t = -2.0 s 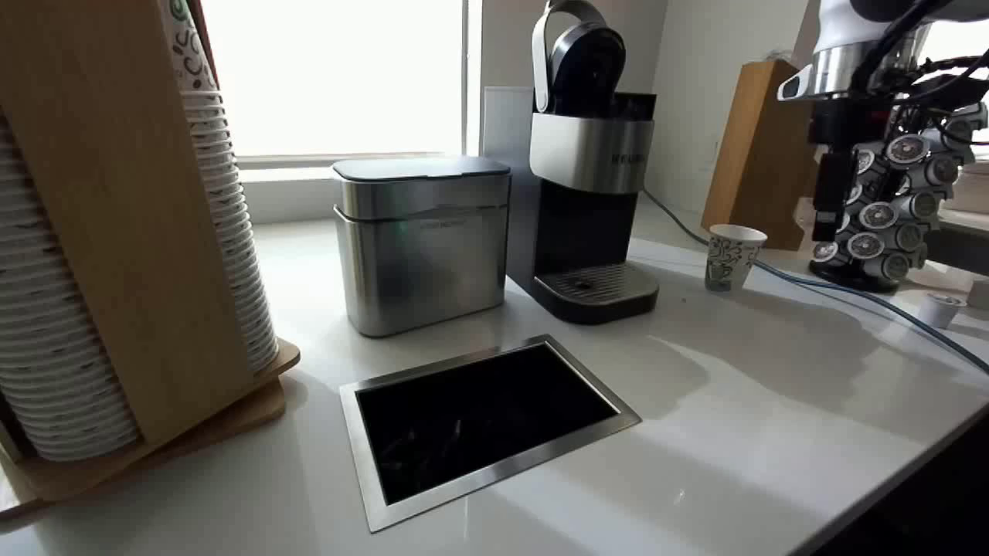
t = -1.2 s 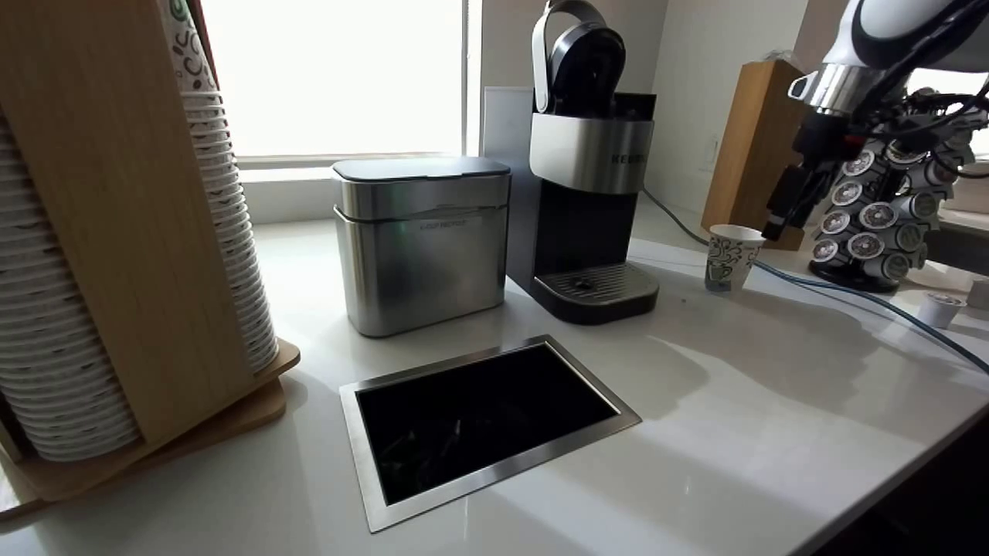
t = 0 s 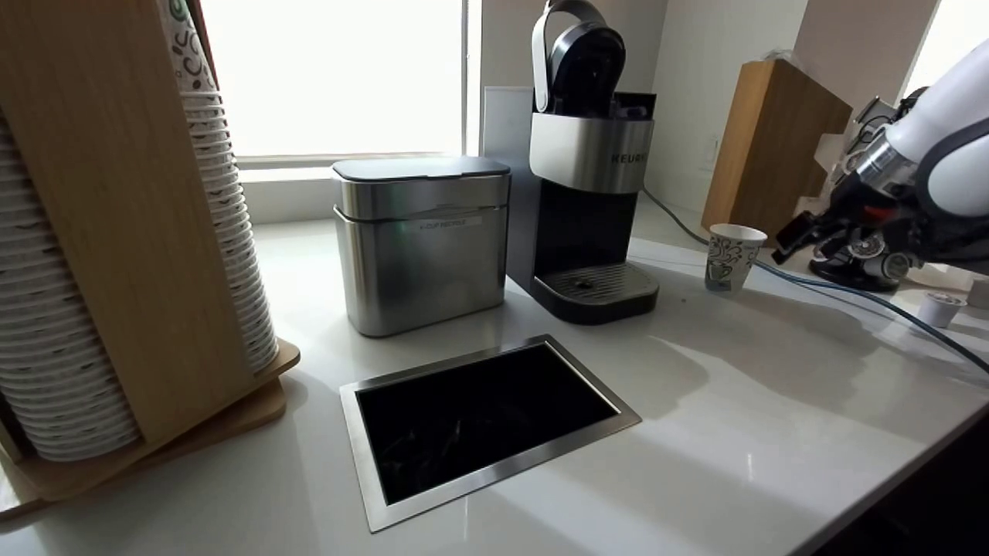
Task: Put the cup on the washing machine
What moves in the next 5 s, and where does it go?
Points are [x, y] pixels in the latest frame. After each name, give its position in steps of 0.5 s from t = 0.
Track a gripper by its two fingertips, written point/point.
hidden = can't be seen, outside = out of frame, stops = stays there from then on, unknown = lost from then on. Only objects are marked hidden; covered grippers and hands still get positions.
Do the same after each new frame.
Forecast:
patterned paper cup: [732, 256] [732, 256] [723, 255] [679, 259] [674, 255] stops
gripper: [821, 254]/[777, 261] [877, 210]/[829, 221] [799, 232]/[755, 250] [792, 287]/[744, 303] [777, 251]/[736, 270] [771, 248]/[738, 263] [735, 259]/[703, 274] [739, 240]/[705, 255] [732, 246]/[698, 257] [735, 232]/[705, 243] [728, 231]/[702, 241]

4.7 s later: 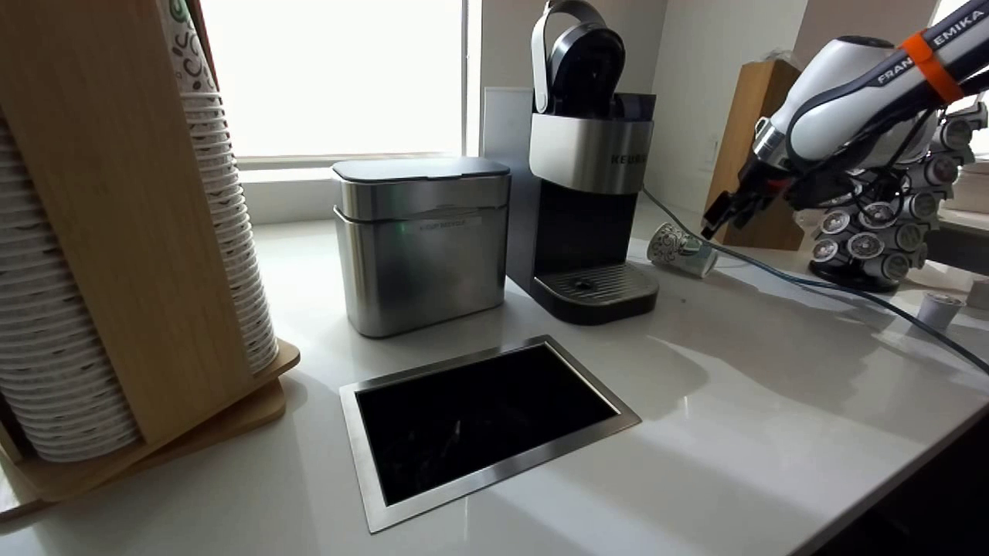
patterned paper cup: [682, 250] [674, 252] [672, 252] [670, 252] [665, 247] [659, 226] [669, 184] [711, 207] [739, 224] [687, 208] [656, 220]
gripper: [736, 227]/[707, 238] [714, 235]/[691, 245] [704, 247]/[690, 257] [693, 252]/[682, 262] [683, 250]/[674, 257] [676, 237]/[661, 242] [681, 200]/[660, 200] [764, 243]/[739, 244] [756, 243]/[732, 244] [688, 222]/[665, 224] [667, 234]/[646, 239]

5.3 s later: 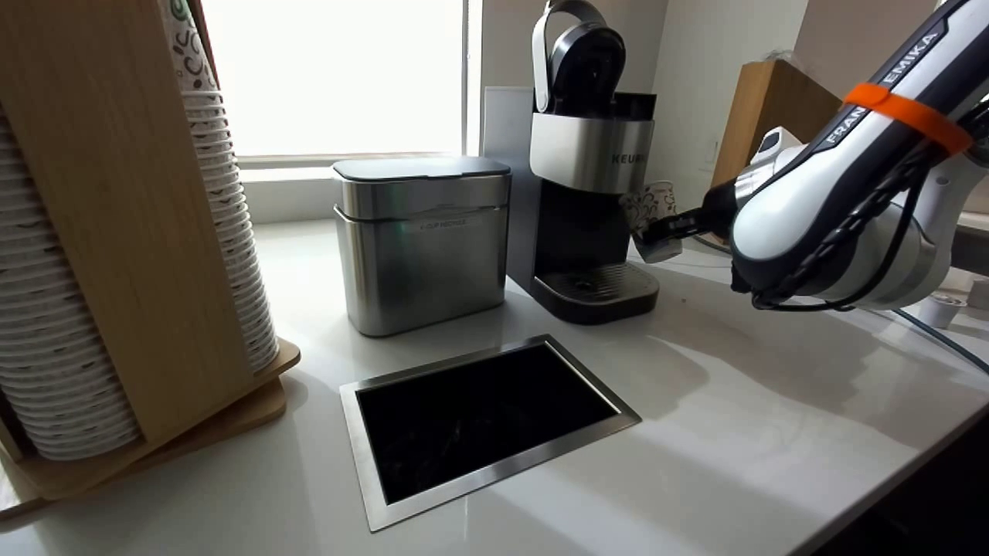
patterned paper cup: [652, 221] [630, 224] [620, 230] [612, 240] [600, 244] [574, 240] [566, 241] [567, 243] [585, 245] [595, 246] [596, 247]
gripper: [665, 235]/[644, 240] [641, 241]/[618, 246] [629, 249]/[603, 252] [621, 258]/[594, 262] [608, 258]/[583, 264] [581, 256]/[556, 266] [569, 257]/[543, 269] [573, 263]/[549, 270] [602, 264]/[573, 267] [617, 263]/[566, 266] [608, 269]/[557, 272]

